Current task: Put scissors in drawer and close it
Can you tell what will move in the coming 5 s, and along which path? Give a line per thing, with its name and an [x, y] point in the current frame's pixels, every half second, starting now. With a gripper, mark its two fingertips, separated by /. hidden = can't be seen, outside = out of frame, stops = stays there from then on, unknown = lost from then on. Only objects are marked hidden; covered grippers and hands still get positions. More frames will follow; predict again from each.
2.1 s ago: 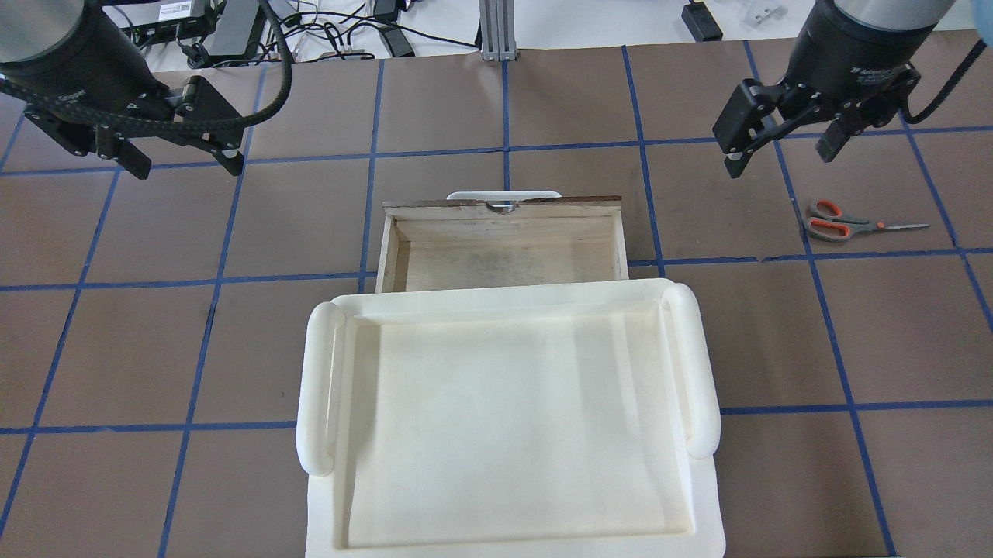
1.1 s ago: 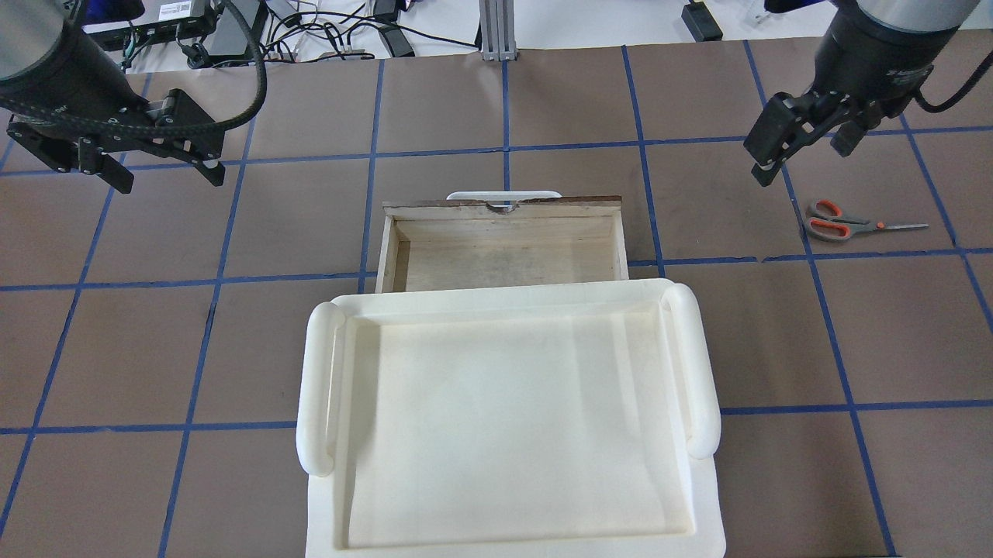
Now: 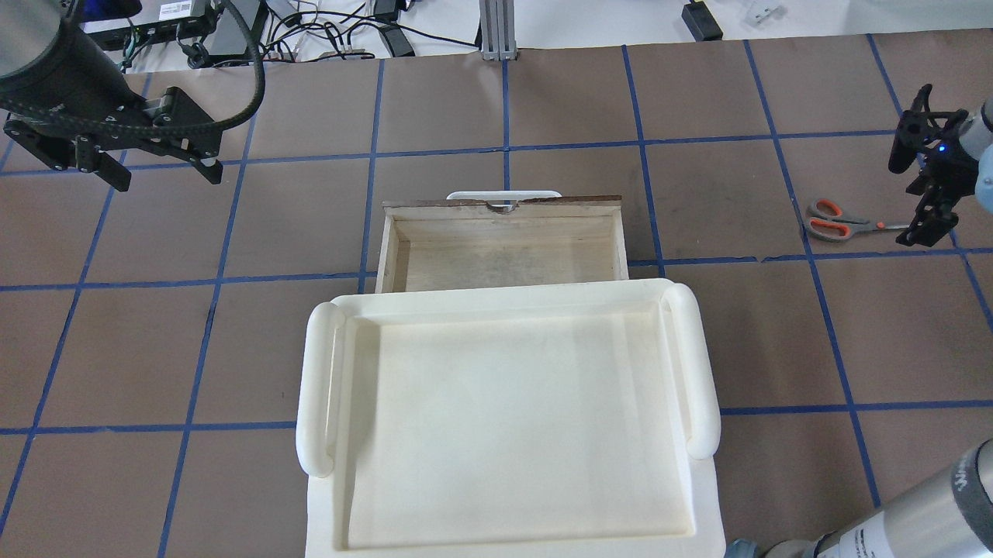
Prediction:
right gripper: [906, 243]/[928, 229] [879, 248]/[893, 221] [875, 247]/[886, 221] [874, 245]/[882, 221] [877, 245]/[883, 226] [879, 234]/[883, 221] [880, 228]/[883, 219] [873, 236]/[881, 212] [872, 240]/[881, 209] [879, 236]/[883, 215] [880, 228]/[883, 215]

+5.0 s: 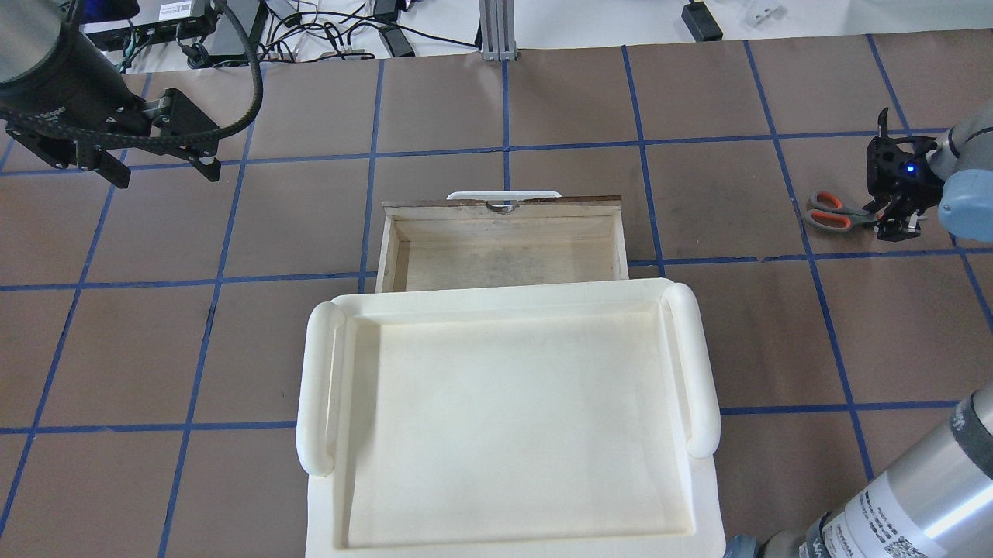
orange and grey scissors: [858, 215] [861, 214] [870, 194] [791, 180] [690, 168] [592, 171] [519, 209] [484, 240] [479, 259] [479, 272] [482, 276]
right gripper: [880, 228]/[883, 215] [884, 226]/[887, 214] [895, 206]/[898, 194] [818, 194]/[820, 180] [719, 186]/[721, 168] [622, 192]/[623, 171] [544, 231]/[545, 210] [504, 260]/[504, 240] [496, 274]/[496, 258] [490, 283]/[490, 265] [507, 271]/[518, 244]

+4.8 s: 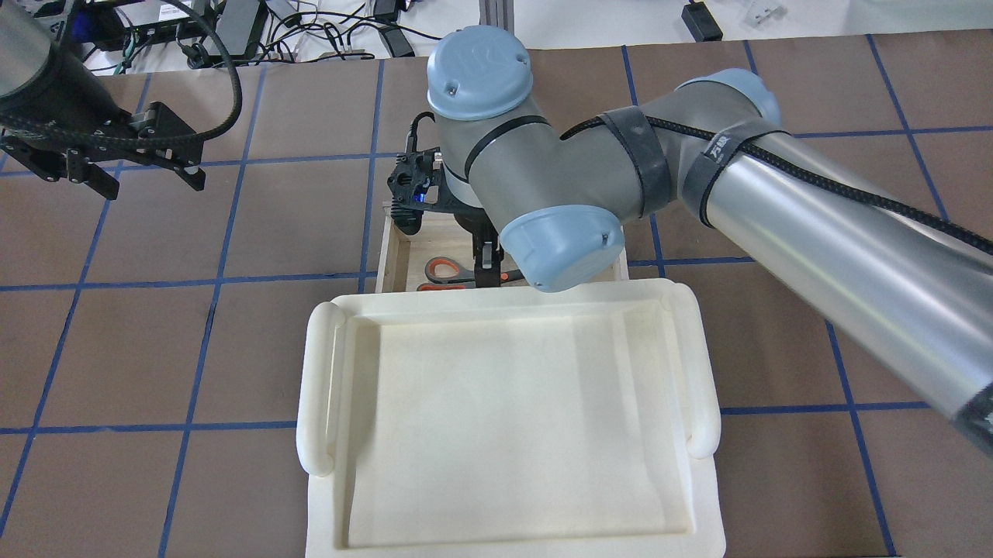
left gripper: [113, 197]/[200, 188] [166, 170]/[247, 166] [219, 143]/[294, 144] [272, 115]/[340, 121] [354, 125]/[417, 133] [403, 146]/[461, 154] [422, 171]/[476, 179] [422, 189]/[476, 192] [417, 198]/[472, 197] [413, 200]/[469, 203] [412, 205]/[467, 207]
right gripper: [487, 285]/[487, 260] [541, 246]/[570, 217] [595, 207]/[653, 174] [649, 168]/[736, 131] [670, 183]/[766, 158] [664, 197]/[763, 181] [651, 199]/[750, 191] [643, 197]/[741, 192] [645, 197]/[743, 192] stops

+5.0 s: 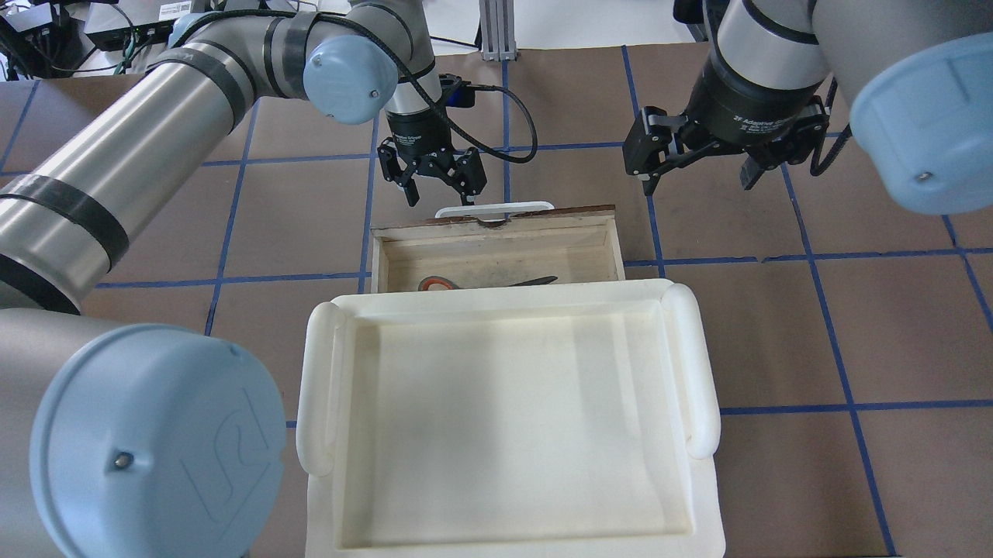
wooden drawer with white handle: [496, 271] [495, 280] [494, 288] [494, 297] [493, 305] [494, 314] [495, 327] [497, 340] [498, 353] hidden hidden
left gripper: [413, 205]/[467, 206] [410, 212]/[464, 215] [408, 220]/[462, 223] [405, 228]/[461, 232] [403, 237]/[459, 240] [399, 246]/[457, 249] [396, 258]/[454, 260] [391, 270]/[451, 273] [385, 286]/[444, 288] [384, 295]/[441, 296] [382, 300]/[442, 301]

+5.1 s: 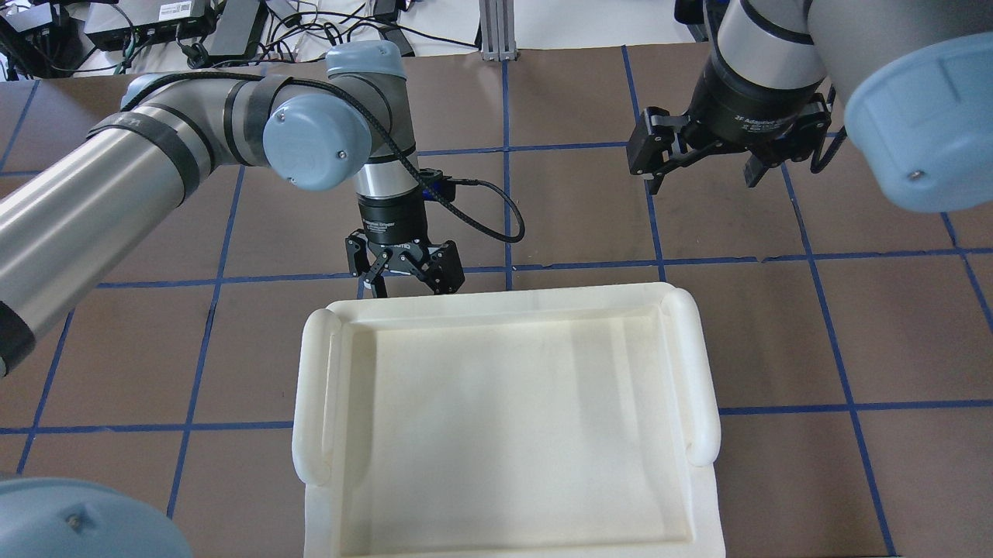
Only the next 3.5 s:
left gripper: [382, 301]/[442, 302] [376, 272]/[438, 283] [302, 212]/[372, 222] [219, 149]/[298, 157] [183, 143]/[267, 146] [173, 145]/[259, 147] [177, 150]/[263, 151] [178, 152]/[264, 153]

